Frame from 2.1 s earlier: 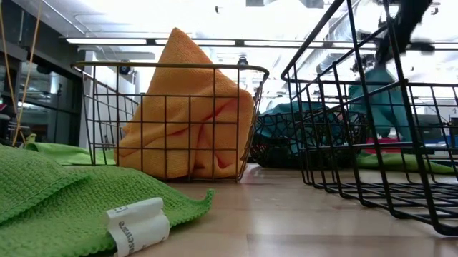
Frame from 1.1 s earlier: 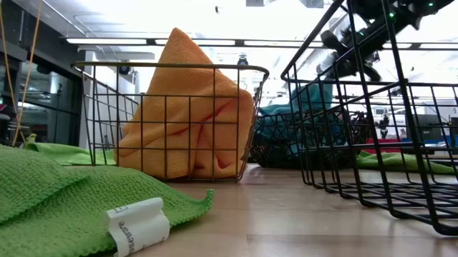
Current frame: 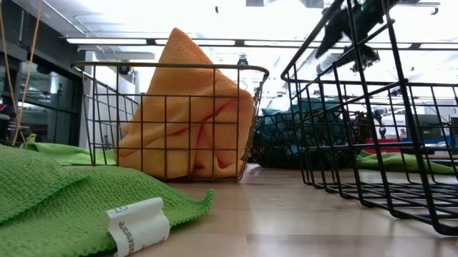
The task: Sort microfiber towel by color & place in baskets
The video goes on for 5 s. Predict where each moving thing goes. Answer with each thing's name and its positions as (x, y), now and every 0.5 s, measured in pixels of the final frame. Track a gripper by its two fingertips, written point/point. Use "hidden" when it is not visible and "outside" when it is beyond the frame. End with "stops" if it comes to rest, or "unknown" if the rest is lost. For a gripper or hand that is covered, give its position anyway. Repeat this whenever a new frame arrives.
green microfiber towel: (77, 155) (77, 155) (77, 155) (77, 155) (77, 155) (77, 155) (89, 153) (100, 152) (161, 79) (224, 27) hidden
robot's left gripper: outside (143, 47)/(151, 45) (113, 131)/(121, 132) (112, 137)/(119, 139) (109, 136)/(121, 139) (106, 150)/(119, 154) (105, 163)/(113, 165) (127, 127)/(127, 127) (164, 12)/(164, 12) outside outside
robot's right gripper: (311, 74)/(323, 85) (307, 47)/(320, 62) (304, 47)/(317, 65) (305, 50)/(318, 66) (305, 50)/(318, 66) (305, 50)/(318, 66) (305, 50)/(318, 66) (306, 52)/(320, 67) (306, 52)/(320, 65) (306, 51)/(319, 61) (306, 38)/(317, 51)

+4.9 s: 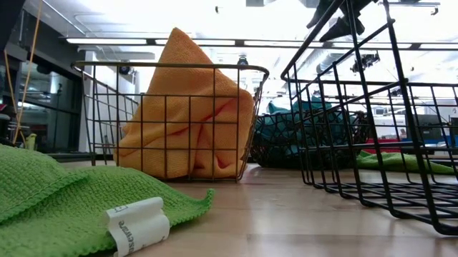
green microfiber towel: hidden hidden hidden (416, 91) (417, 95) (419, 101) (418, 111) (417, 121) (417, 127) stops
green microfiber towel with white tag: (80, 203) (80, 203) (80, 203) (80, 203) (80, 203) (80, 203) (80, 203) (80, 203) (80, 203) (82, 195) (124, 157)
robot's left gripper: outside outside outside outside outside (377, 4)/outside (267, 25)/outside (29, 53)/(9, 27) outside outside outside
robot's right gripper: (304, 44)/(315, 55) outside/(338, 24) (341, 5)/(346, 29) (342, 5)/(345, 29) (342, 4)/(345, 28) (341, 7)/(344, 31) (341, 19)/(344, 43) (341, 24)/(345, 47) (338, 27)/(344, 51) stops

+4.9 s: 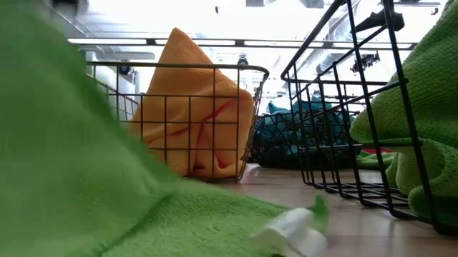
green microfiber towel with white tag: (97, 164) (235, 130) (374, 96) (419, 81) (403, 80) (401, 91) (381, 104) stops
robot's left gripper: outside outside outside outside outside (347, 61)/(352, 58) (276, 63)/(280, 60) (221, 25)/(225, 19) outside (171, 1)/outside outside
robot's right gripper: (336, 29)/(345, 53) (338, 29)/(344, 52) (337, 31)/(345, 53) (337, 32)/(345, 53) (331, 45)/(345, 62) (330, 72)/(349, 81) (338, 114)/(359, 117) (329, 115)/(350, 124) (342, 140)/(360, 148) (356, 149)/(371, 156) (355, 166)/(371, 170)

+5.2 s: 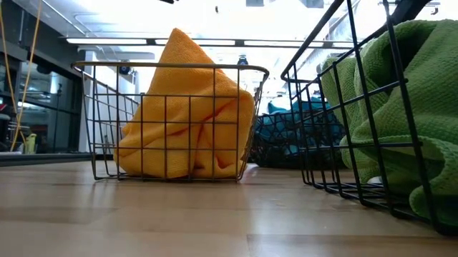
green microfiber towel with white tag: (381, 104) (381, 104) (381, 104) (381, 104) (381, 104) (381, 104) (381, 108) (380, 111) (376, 110) (372, 109) (371, 109)
green microfiber towel: hidden hidden hidden hidden (315, 46) (374, 16) (397, 39) (415, 57) hidden hidden hidden
black rectangular wire basket: (379, 121) (379, 121) (379, 121) (379, 121) (379, 121) (379, 121) (379, 121) (379, 121) (375, 122) (371, 123) (369, 123)
robot's right gripper: (351, 174)/(368, 178) (361, 177)/(364, 178) (366, 141)/(366, 141) (355, 74)/(355, 74) (319, 21)/(319, 21) outside outside outside outside outside outside

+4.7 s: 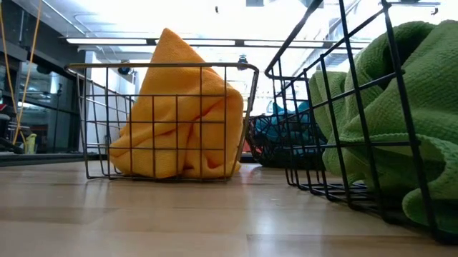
robot's left gripper: outside outside outside (157, 5)/outside (141, 30)/(141, 30) (139, 30)/(139, 30) (138, 32)/(138, 32) (138, 32)/(138, 32) (136, 31)/(136, 31) (124, 44)/(124, 44) (121, 60)/(121, 60)
robot's right gripper: outside outside/(456, 86) (414, 69)/(409, 74) (347, 44)/(347, 44) (350, 29)/(350, 29) (381, 32)/(381, 32) (373, 47)/(373, 47) (370, 67)/(370, 67) (363, 90)/(363, 90) (367, 93)/(367, 93) (368, 86)/(368, 86)

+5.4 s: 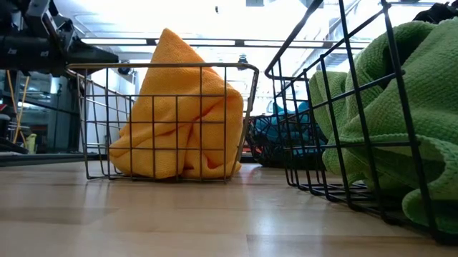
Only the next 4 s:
robot's right gripper: (368, 88)/(368, 88) (368, 88)/(368, 88) (368, 88)/(368, 88) (361, 89)/(361, 89) stops

